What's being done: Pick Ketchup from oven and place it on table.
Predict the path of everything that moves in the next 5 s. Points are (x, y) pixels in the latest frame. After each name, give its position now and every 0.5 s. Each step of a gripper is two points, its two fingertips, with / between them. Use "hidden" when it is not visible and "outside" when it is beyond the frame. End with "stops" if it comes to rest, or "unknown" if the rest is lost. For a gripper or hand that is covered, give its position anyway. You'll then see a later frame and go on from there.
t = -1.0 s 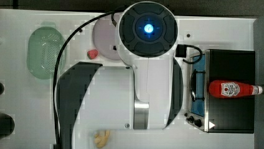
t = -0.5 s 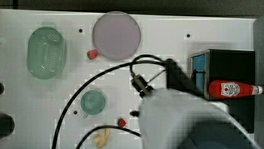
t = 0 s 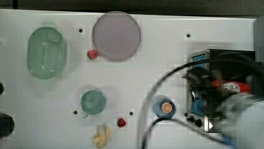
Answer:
red ketchup bottle: (234, 89) (234, 89) (234, 89) (234, 89) hidden hidden (247, 61) hidden (128, 59) (149, 70) (154, 77)
gripper: (207, 111)/(193, 79) (247, 106)/(243, 79) (240, 103)/(239, 81) (227, 98)/(227, 78) (220, 99)/(220, 83) (232, 96)/(231, 79) (236, 83)/(231, 61) (157, 63)/(143, 45) (125, 81)/(112, 70) (145, 92)/(137, 81) (147, 94)/(138, 83)

